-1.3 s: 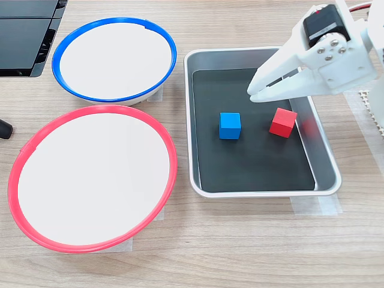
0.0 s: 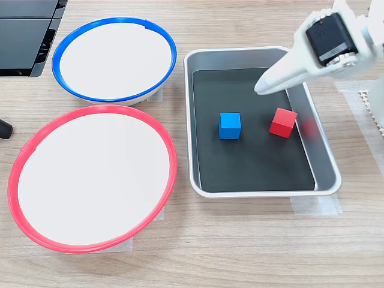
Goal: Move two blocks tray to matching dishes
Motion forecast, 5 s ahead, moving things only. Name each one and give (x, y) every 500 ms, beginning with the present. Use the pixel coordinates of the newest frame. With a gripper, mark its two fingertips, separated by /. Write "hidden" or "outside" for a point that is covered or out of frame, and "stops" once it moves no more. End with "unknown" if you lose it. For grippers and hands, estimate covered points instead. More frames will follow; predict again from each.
red cube: (283, 123) (283, 123) (283, 123) (191, 133) (122, 150) (89, 176) (76, 187) stops
blue cube: (230, 126) (230, 126) (230, 126) (230, 126) (230, 126) (230, 126) (212, 107) (184, 74) (158, 59) (139, 70) (124, 79)
white robot gripper: (258, 94)/(255, 90) (299, 120)/(299, 114) (281, 137)/(288, 117) (183, 147)/(194, 127) (149, 143)/(161, 123) (212, 120)/(219, 98) (214, 98)/(221, 76) (175, 77)/(187, 58) (151, 54)/(163, 39) (146, 29)/(152, 20) (176, 38)/(176, 33)

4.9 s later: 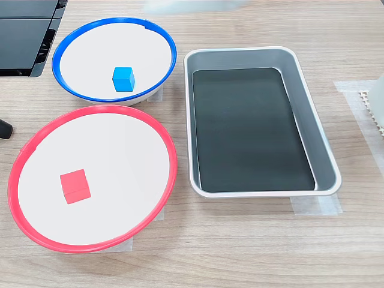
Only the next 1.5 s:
white robot gripper: (143, 10)/(144, 5) (246, 97)/(243, 90) (251, 99)/(247, 92) (251, 100)/(248, 92)

